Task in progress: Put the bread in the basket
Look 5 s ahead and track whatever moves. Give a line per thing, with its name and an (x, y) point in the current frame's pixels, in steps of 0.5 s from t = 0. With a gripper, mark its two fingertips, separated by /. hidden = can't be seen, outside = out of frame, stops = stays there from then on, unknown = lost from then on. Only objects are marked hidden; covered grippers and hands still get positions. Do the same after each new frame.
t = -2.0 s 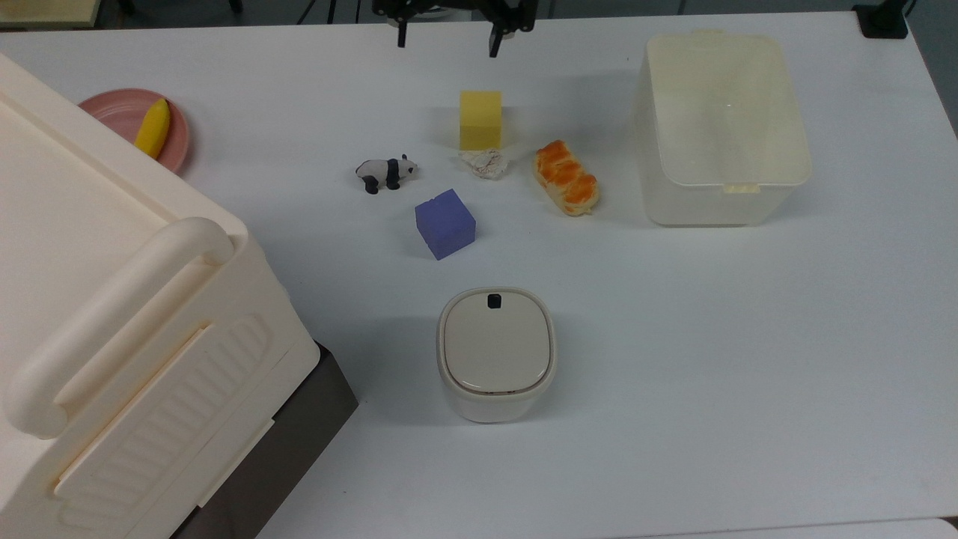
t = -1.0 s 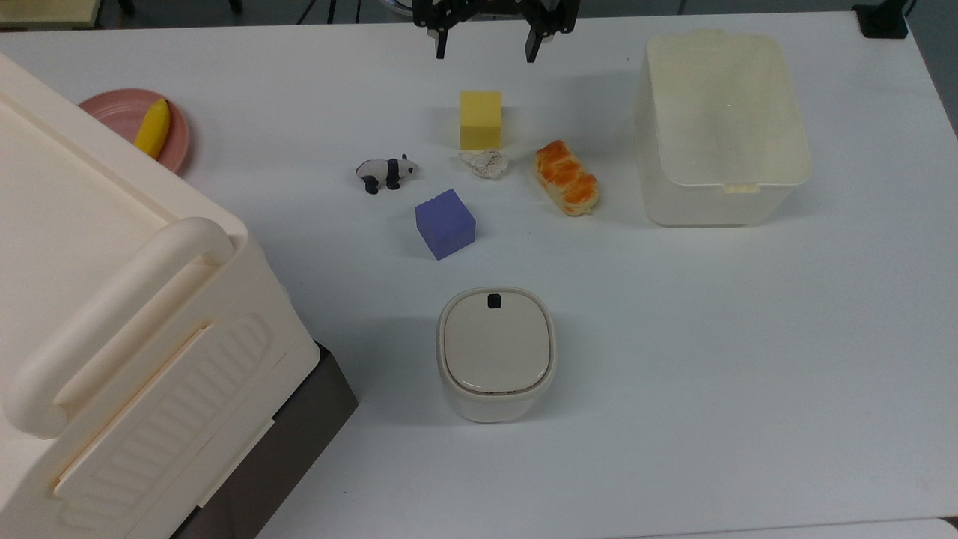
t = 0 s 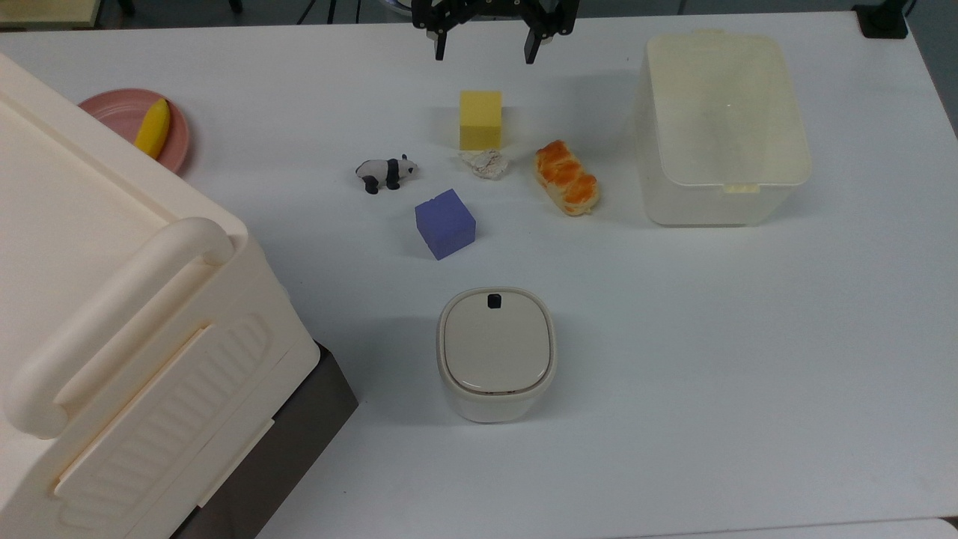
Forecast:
gripper: (441, 52)/(524, 56) (440, 55)/(523, 59) (437, 60)/(519, 64) (438, 65)/(519, 68) (463, 92)/(538, 91) (521, 93)/(587, 81) (522, 113)/(575, 84) (522, 133)/(568, 102) (519, 152)/(555, 111) (523, 166)/(556, 125) (559, 183)/(597, 144)

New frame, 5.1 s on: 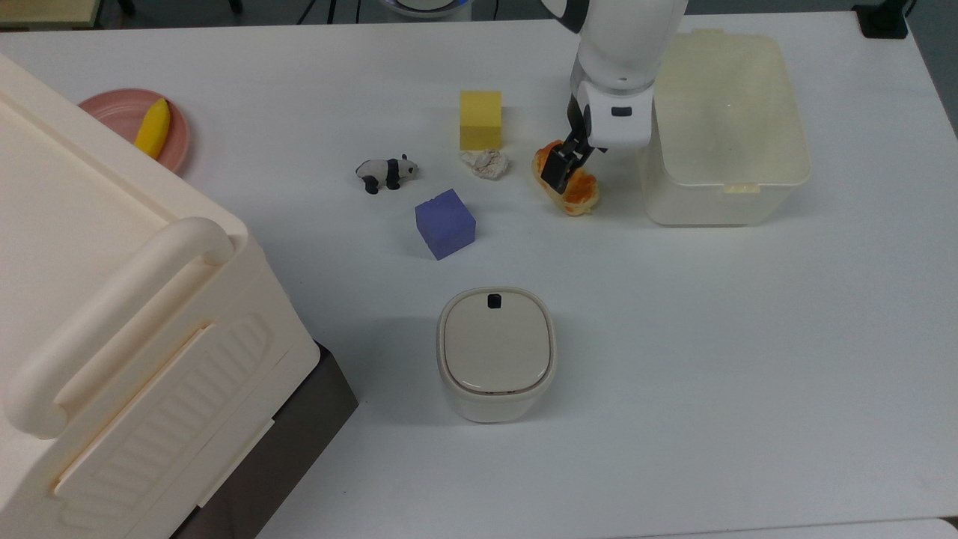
orange-topped bread: (566, 178) (566, 178) (567, 177) (567, 177) (589, 147) (621, 105) (678, 68) (705, 69) (690, 148) (689, 177) (689, 177)
gripper: (560, 188)/(600, 150) (556, 196)/(602, 163) (562, 193)/(593, 173) (574, 186)/(580, 183) (558, 169)/(564, 166) (600, 108)/(607, 105) (678, 74)/(685, 72) (730, 44)/(737, 41) (712, 61)/(758, 42) (698, 66)/(760, 43) (535, 35)/(618, 31)

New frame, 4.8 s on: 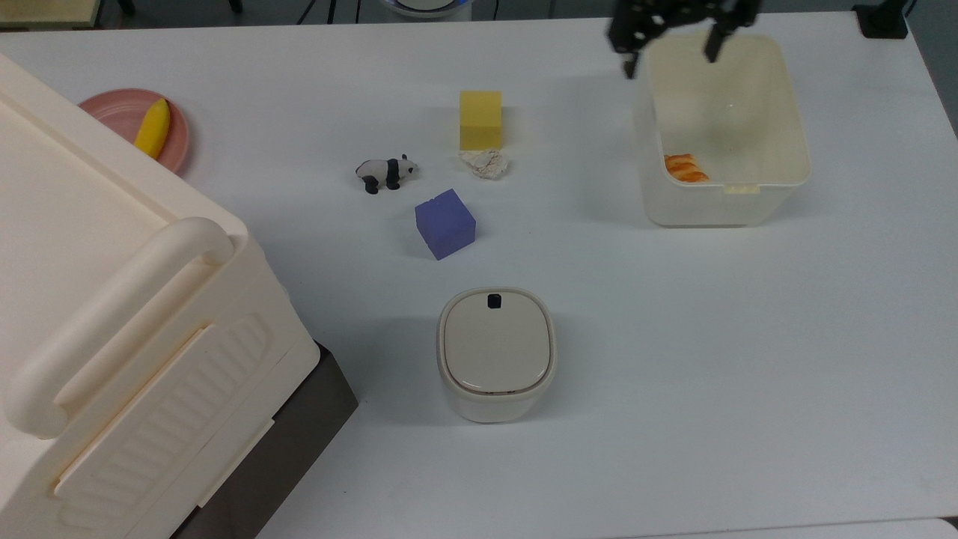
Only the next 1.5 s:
gripper: (627, 69)/(702, 55) outside outside (362, 2)/(448, 5)

